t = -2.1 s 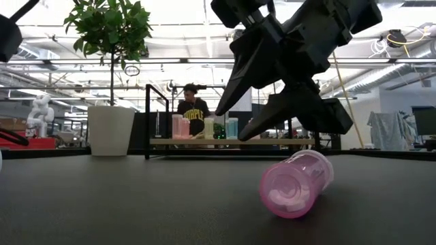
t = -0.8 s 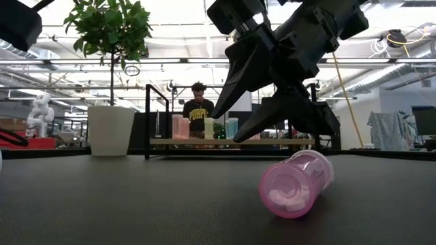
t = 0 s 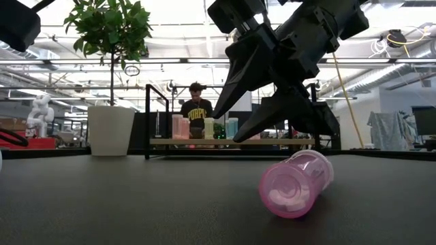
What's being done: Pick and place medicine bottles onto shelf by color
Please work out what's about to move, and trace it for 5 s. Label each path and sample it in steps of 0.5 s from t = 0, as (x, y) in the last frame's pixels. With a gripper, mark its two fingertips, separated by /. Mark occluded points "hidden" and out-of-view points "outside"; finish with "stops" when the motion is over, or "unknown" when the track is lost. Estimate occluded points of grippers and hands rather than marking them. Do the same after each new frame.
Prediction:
yellow medicine bottle: hidden hidden hidden (140, 87) (187, 101) (200, 119) (207, 126) stops
left gripper: outside outside outside (142, 72)/(140, 69) (189, 90)/(186, 88) (202, 109)/(198, 108) (211, 116)/(204, 114) (212, 117)/(204, 114) (206, 100)/(196, 99) (184, 30)/(179, 28) (122, 14)/(117, 10)
right gripper: (214, 116)/(234, 141) (214, 116)/(234, 141) (234, 75)/(250, 96) (262, 51)/(273, 68) (278, 56)/(286, 71) (287, 81)/(295, 92) (287, 86)/(296, 97) (287, 85)/(296, 97) (279, 77)/(289, 90) (254, 45)/(263, 66) (205, 24)/(222, 50)

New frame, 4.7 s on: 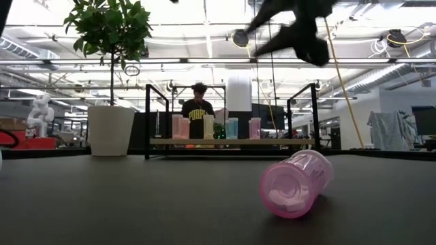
blue medicine bottle: (0, 161) (0, 161) (0, 161) hidden hidden hidden hidden (95, 20) hidden hidden hidden
left gripper: (175, 2)/(172, 0) (86, 22)/(80, 17) (46, 117)/(29, 103) outside outside outside outside (99, 41)/(102, 10) outside outside outside
right gripper: (244, 33)/(253, 56) (180, 18)/(201, 46) (161, 21)/(195, 58) (158, 17)/(191, 56) (154, 13)/(187, 54) outside outside outside outside outside outside

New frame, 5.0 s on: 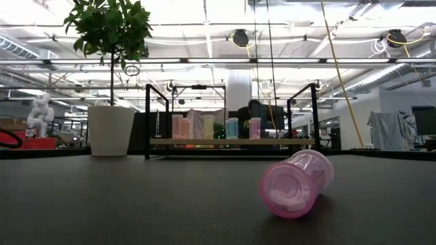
blue medicine bottle: hidden hidden hidden hidden hidden (202, 18) (226, 79) (231, 116) (231, 125) stops
left gripper: outside outside outside outside outside (198, 8)/(193, 20) (225, 73)/(221, 74) (232, 109)/(228, 106) (232, 118)/(228, 115) (235, 122)/(229, 118) (236, 121)/(230, 117)
right gripper: outside outside (178, 0)/(183, 4) (213, 16)/(220, 22) (248, 32)/(258, 40) (282, 48)/(296, 59) (309, 18)/(318, 32) (334, 30)/(339, 45) (346, 40)/(349, 56) (344, 33)/(345, 54) (344, 33)/(344, 54)

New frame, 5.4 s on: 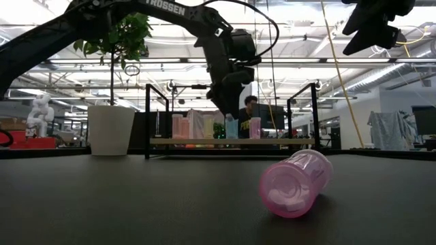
pink medicine bottle: (296, 184) (296, 184) (296, 184) (296, 184) (296, 184) (296, 184) (296, 184) (315, 185) (361, 189) (320, 133) (293, 62)
left gripper: (238, 120)/(231, 116) (243, 117)/(232, 112) (240, 86)/(230, 86) (235, 51)/(228, 55) (224, 29)/(219, 35) (200, 31)/(196, 31) (161, 42)/(156, 35) (141, 70)/(135, 71) (141, 75)/(135, 76) (164, 58)/(160, 56) (230, 15)/(227, 10)
right gripper: (344, 33)/(344, 54) (341, 35)/(343, 55) (334, 38)/(337, 57) (324, 47)/(328, 69) (304, 62)/(314, 87) (289, 64)/(313, 91) (291, 82)/(348, 120) (290, 133)/(371, 174) (312, 172)/(380, 178) (291, 126)/(317, 121) (281, 59)/(291, 55)

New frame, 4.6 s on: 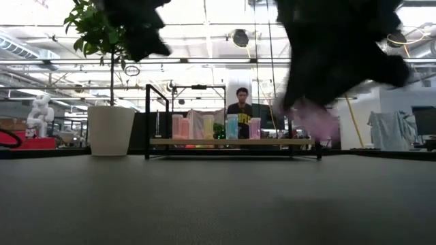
pink medicine bottle: (308, 118) (290, 48) (292, 31) (286, 23) (282, 19) (279, 19) (287, 91) (301, 153) (302, 154) stops
left gripper: (170, 54)/(166, 51) (245, 5)/(242, 0) (283, 9)/(278, 5) (286, 8)/(280, 5) (284, 8)/(279, 6) (281, 10)/(275, 8) (279, 7)/(277, 18) (275, 14)/(274, 23) (255, 39)/(252, 46) (236, 58)/(232, 62) (231, 63)/(228, 67)
right gripper: (285, 112)/(301, 107) (280, 46)/(289, 42) (285, 29)/(292, 31) (279, 18)/(285, 20) (275, 13)/(281, 15) (272, 12)/(278, 15) (276, 31)/(281, 38) (290, 39)/(296, 50) (307, 119)/(324, 126) (295, 150)/(314, 152) (296, 155)/(314, 160)

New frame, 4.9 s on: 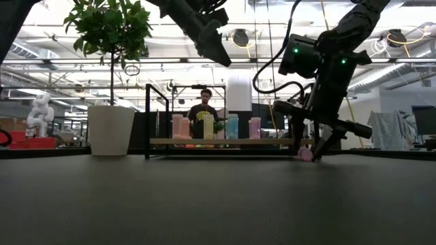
pink medicine bottle: (305, 154) (309, 153) (280, 92) (257, 51) (252, 38) (251, 30) (251, 30) (257, 58) (262, 101) (258, 123) (258, 123)
left gripper: (231, 63)/(228, 67) (231, 63)/(228, 67) (246, 44)/(243, 51) (255, 28)/(251, 37) (254, 21)/(249, 31) (252, 15)/(247, 26) (252, 16)/(246, 25) (258, 47)/(253, 52) (264, 91)/(259, 92) (261, 112)/(256, 112) (261, 112)/(256, 112)
right gripper: (295, 155)/(313, 161) (305, 154)/(319, 158) (283, 95)/(287, 101) (259, 60)/(263, 64) (252, 45)/(256, 50) (250, 36)/(253, 41) (256, 50)/(262, 55) (278, 84)/(287, 89) (300, 109)/(310, 116) (309, 118)/(320, 126) (305, 115)/(315, 124)

